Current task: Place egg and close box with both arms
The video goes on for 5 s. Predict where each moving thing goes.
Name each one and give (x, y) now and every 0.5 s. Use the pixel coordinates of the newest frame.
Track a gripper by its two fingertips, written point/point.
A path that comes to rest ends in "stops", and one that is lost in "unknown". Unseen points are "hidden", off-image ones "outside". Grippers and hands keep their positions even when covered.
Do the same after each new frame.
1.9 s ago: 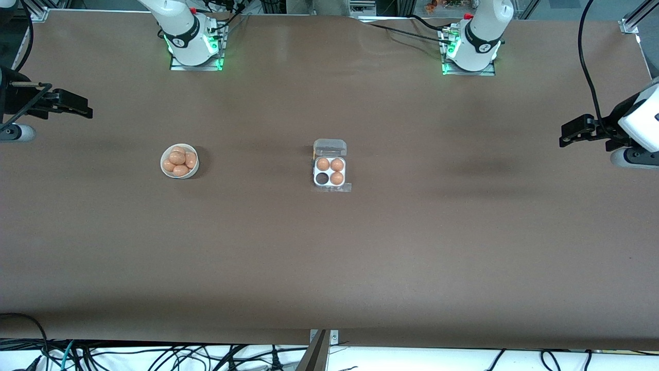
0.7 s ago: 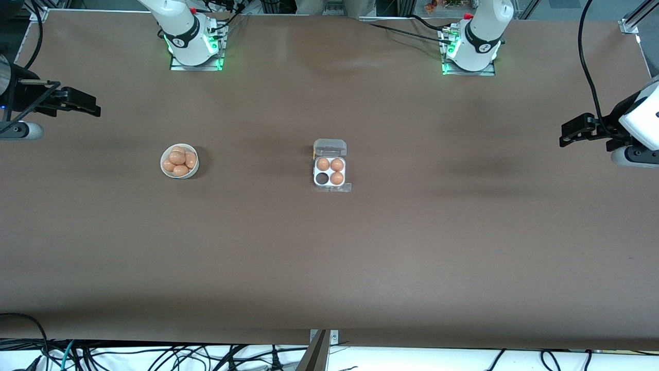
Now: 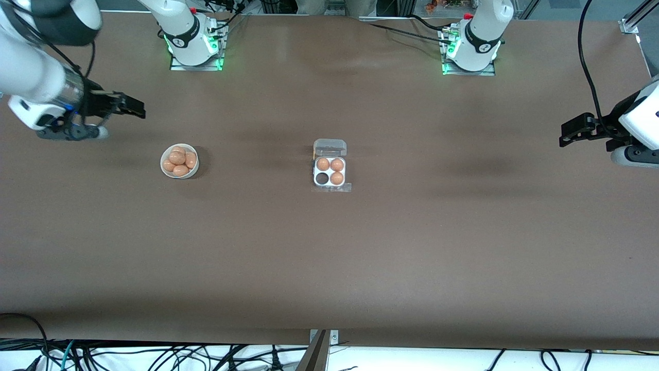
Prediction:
brown egg: (176, 158) (176, 158) (176, 158) (176, 158) (176, 158) (175, 159) (163, 154) (129, 135) (161, 139) hidden hidden
robot's right gripper: (107, 115)/(141, 114) (134, 134)/(164, 134) (151, 152)/(179, 152) (160, 158)/(186, 157) (166, 158)/(185, 157) (170, 158)/(183, 158) (157, 153)/(171, 152) (118, 133)/(135, 132) (144, 134)/(162, 135) (240, 166)/(257, 168) (287, 176)/(302, 178)

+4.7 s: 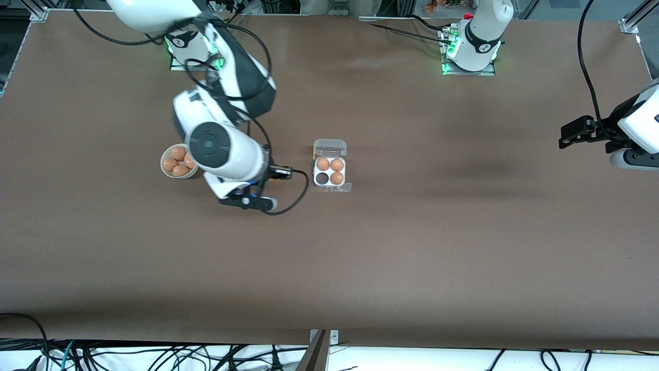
robot's left gripper: (562, 144)/(606, 147) (562, 144)/(605, 148) (561, 144)/(605, 148) (555, 144)/(598, 148) (534, 144)/(575, 151) (500, 140)/(538, 150) (426, 131)/(457, 134) (388, 123)/(394, 123) (350, 116)/(352, 116) (337, 120)/(338, 120) (335, 135)/(336, 135)
robot's right gripper: (266, 173)/(282, 176) (300, 176)/(314, 179) (315, 179)/(329, 181) (313, 176)/(327, 179) (314, 173)/(328, 176) (307, 171)/(334, 179) (284, 169)/(312, 178) (214, 161)/(247, 166) (113, 140)/(148, 141) (69, 131)/(105, 132) (69, 129)/(105, 130)

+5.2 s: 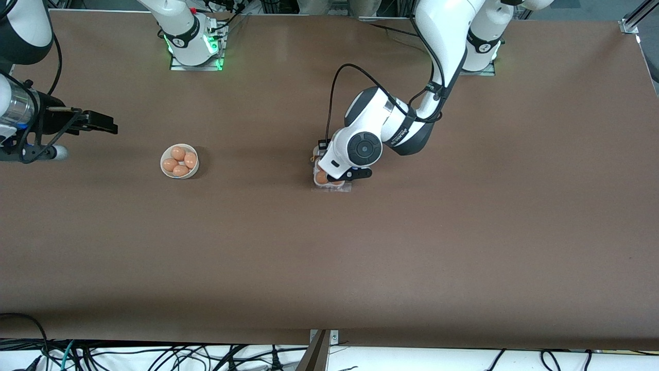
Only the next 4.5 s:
robot's left gripper: (334, 142)/(336, 142) (343, 170)/(356, 168) (398, 195)/(432, 187) (484, 209)/(523, 203) (535, 197)/(577, 190) (566, 171)/(608, 165) (555, 153)/(597, 149) (550, 163)/(592, 159) (564, 160)/(605, 155) (557, 159)/(596, 155)

